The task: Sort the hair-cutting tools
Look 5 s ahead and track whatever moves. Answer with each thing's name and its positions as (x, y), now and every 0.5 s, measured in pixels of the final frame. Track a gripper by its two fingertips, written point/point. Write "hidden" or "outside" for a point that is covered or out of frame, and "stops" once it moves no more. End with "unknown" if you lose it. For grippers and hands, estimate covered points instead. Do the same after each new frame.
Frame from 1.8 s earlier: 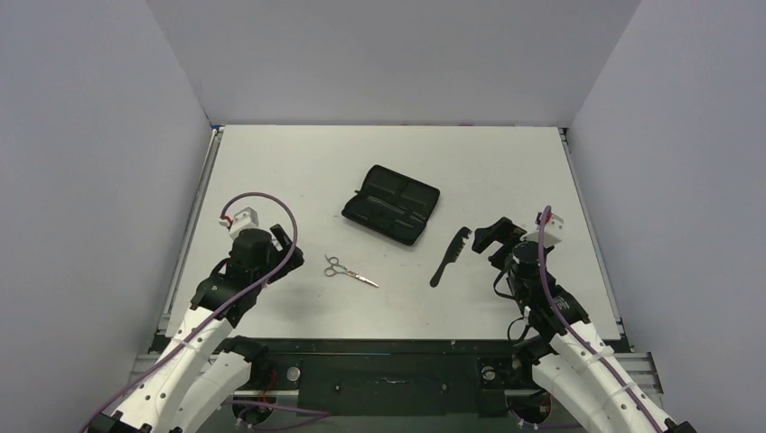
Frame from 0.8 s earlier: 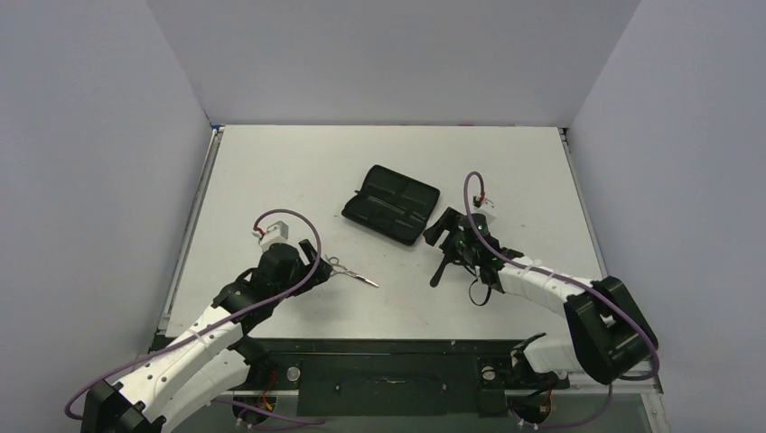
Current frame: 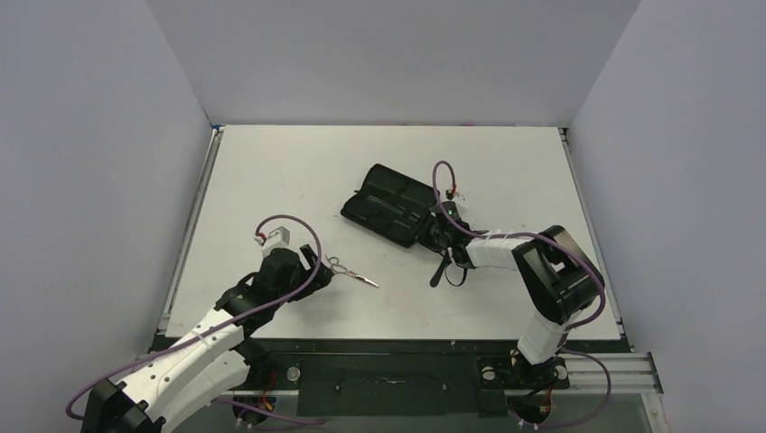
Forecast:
black zippered tool case: (390, 205) (398, 211) (402, 215) (402, 214) (402, 214) (400, 213) (401, 209) (392, 214) stops
right gripper: (423, 236)/(431, 248) (434, 227)/(439, 239) (437, 226)/(441, 239) (424, 238)/(433, 251) (413, 242)/(425, 256) (414, 236)/(424, 250) (431, 227)/(438, 240) (428, 211)/(430, 226) (428, 215)/(431, 230) (427, 222)/(429, 238) (424, 231)/(423, 247)

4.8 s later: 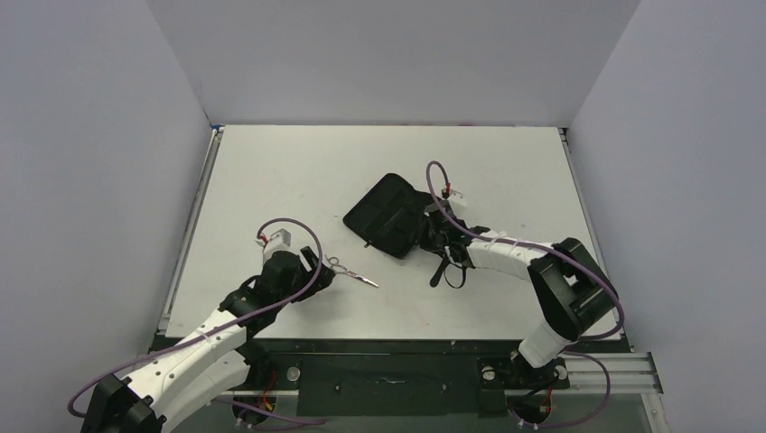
left gripper: (308, 246)/(334, 276) (313, 247)/(333, 278) (322, 242)/(335, 267) (331, 243)/(337, 257) (329, 254)/(334, 265) (327, 269)/(332, 281) (332, 271)/(333, 286) (344, 260)/(338, 275) (355, 268)/(354, 281) (361, 275)/(367, 285) (358, 276)/(365, 284)
right gripper: (424, 230)/(424, 246) (427, 230)/(427, 245) (428, 244)/(431, 258) (412, 278)/(418, 291) (394, 284)/(400, 298) (381, 282)/(388, 297) (377, 282)/(384, 296) (384, 283)/(391, 298) (389, 285)/(396, 299) (394, 287)/(401, 301) (399, 286)/(406, 301)

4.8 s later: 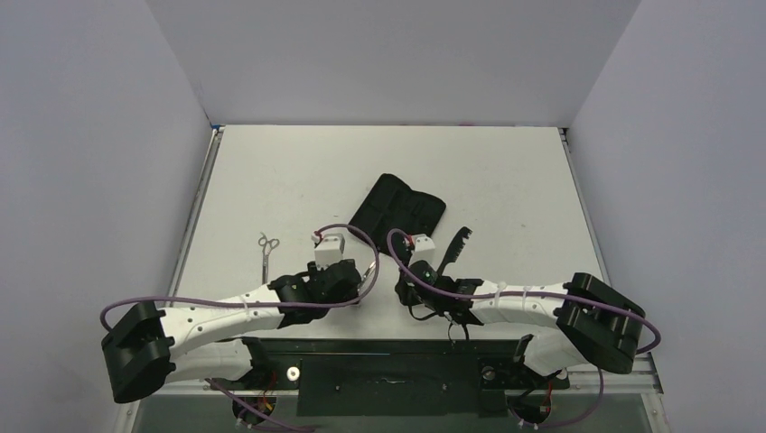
right gripper: (397, 288)/(403, 303) (403, 282)/(410, 299) (420, 283)/(428, 301) (422, 281)/(431, 300) (423, 282)/(431, 300) (426, 281)/(433, 298) (430, 275)/(438, 293) (433, 259)/(442, 275) (430, 242)/(438, 255) (431, 230)/(433, 245) (429, 232)/(430, 247)

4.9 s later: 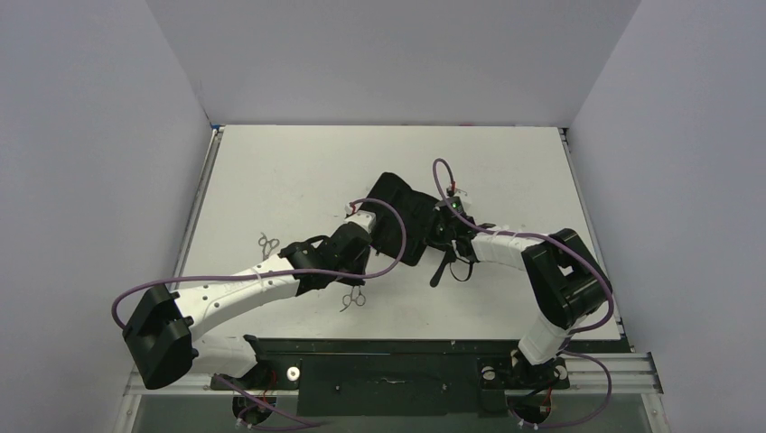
black zippered tool case: (396, 218) (403, 227) (403, 227) (401, 226) (389, 228) (388, 233) (392, 238) stops
silver scissors: (357, 285) (357, 286) (356, 287) (356, 288) (357, 289) (365, 287) (373, 281) (378, 278) (382, 279) (387, 271) (392, 264)
left gripper: (353, 279)/(364, 281) (353, 280)/(364, 282) (353, 281)/(364, 284) (352, 282)/(363, 285) (354, 283)/(364, 286) (364, 281)/(375, 284) (371, 275)/(382, 278) (376, 270)/(386, 274) (380, 270)/(390, 274) (386, 261)/(396, 265) (391, 254)/(401, 257)
right gripper: (430, 230)/(431, 245) (425, 247)/(425, 263) (427, 246)/(428, 262) (431, 241)/(433, 255) (425, 241)/(426, 255) (424, 248)/(426, 263) (431, 246)/(432, 261) (440, 244)/(441, 260) (444, 244)/(445, 260) (444, 233)/(435, 257) (445, 233)/(433, 260)

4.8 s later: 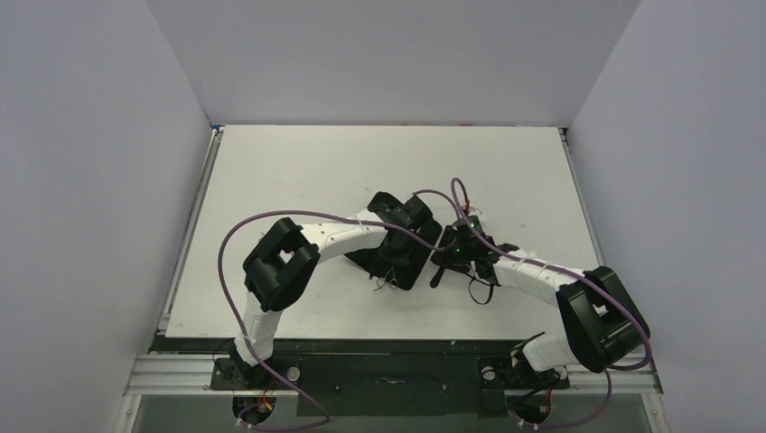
silver scissors: (391, 266) (394, 262) (396, 259) (396, 258) (395, 258) (402, 259) (406, 260) (407, 266) stops
left gripper: (390, 255)/(400, 258) (393, 251)/(402, 255) (395, 248)/(405, 251) (373, 228)/(381, 244) (340, 199)/(345, 236) (344, 214)/(351, 247) (345, 224)/(355, 256) (346, 232)/(355, 266) stops
right gripper: (445, 233)/(433, 260) (446, 234)/(433, 261) (446, 234)/(433, 262) (448, 233)/(434, 261) (450, 231)/(434, 261) (444, 235)/(432, 266) (442, 240)/(435, 267) (436, 246)/(434, 271) (415, 253)/(418, 274) (396, 260)/(403, 276) (393, 261)/(401, 277)

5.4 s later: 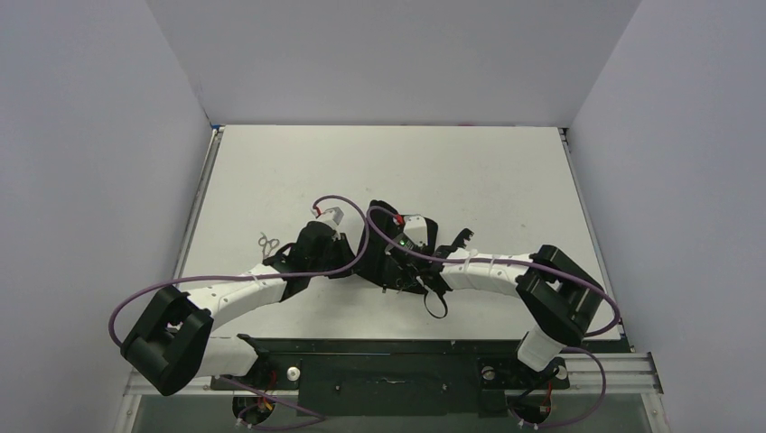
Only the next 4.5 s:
black comb: (450, 256) (450, 256) (450, 256) (450, 256) (450, 256) (450, 256) (450, 256) (451, 257) (452, 258) (440, 271)
left gripper: (346, 237)/(356, 272) (346, 237)/(356, 272) (346, 237)/(356, 273) (346, 237)/(356, 273) (346, 237)/(356, 273) (346, 239)/(355, 274) (343, 241)/(352, 277) (339, 244)/(349, 280) (335, 247)/(347, 282) (331, 251)/(345, 285)
right gripper: (391, 262)/(400, 278) (393, 257)/(401, 273) (398, 261)/(405, 277) (398, 266)/(407, 282) (397, 260)/(405, 275) (403, 254)/(409, 270) (427, 251)/(434, 265) (440, 251)/(450, 263) (437, 253)/(450, 264) (424, 282)/(437, 289)

